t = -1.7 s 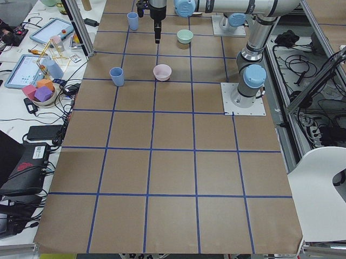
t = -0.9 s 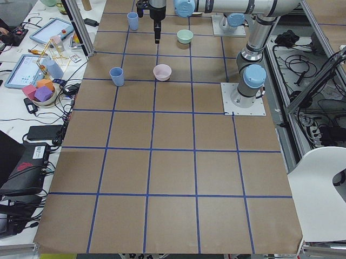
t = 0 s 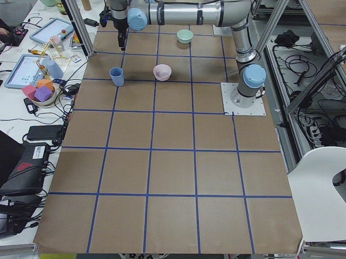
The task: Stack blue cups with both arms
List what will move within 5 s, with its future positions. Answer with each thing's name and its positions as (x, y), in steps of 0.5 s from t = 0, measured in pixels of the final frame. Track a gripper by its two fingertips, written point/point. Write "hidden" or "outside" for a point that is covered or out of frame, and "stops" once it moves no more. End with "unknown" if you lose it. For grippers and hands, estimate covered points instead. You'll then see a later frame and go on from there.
blue plastic cup: (117, 77) (117, 77) (117, 77) (119, 75) (130, 63) (140, 52) (149, 44) (153, 46) (157, 47) stops
blue plastic cup: hidden hidden hidden (133, 21) (134, 19) (135, 17) (136, 16) hidden hidden hidden (144, 5)
left gripper: (123, 50)/(123, 47) (120, 58)/(121, 55) (117, 66)/(118, 63) (117, 72)/(117, 68) (128, 59)/(128, 56) (139, 46)/(140, 44) (148, 37)/(148, 34) (148, 34)/(148, 32) (149, 32)/(149, 29) (158, 30)/(159, 28) (172, 29)/(172, 26)

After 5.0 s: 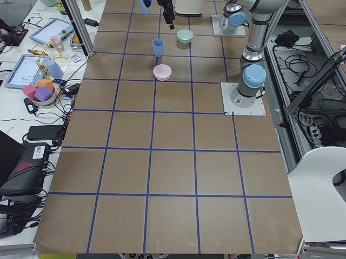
blue plastic cup: (144, 5) (148, 15) (151, 24) (154, 31) (155, 36) (157, 41) stops
left gripper: (172, 29)/(172, 26) (166, 34)/(166, 31) (160, 38)/(160, 36) (157, 41)/(157, 38) stops
right gripper: outside outside outside (153, 26)/(153, 24) (155, 31)/(155, 29) (156, 35)/(156, 33) outside outside outside outside outside

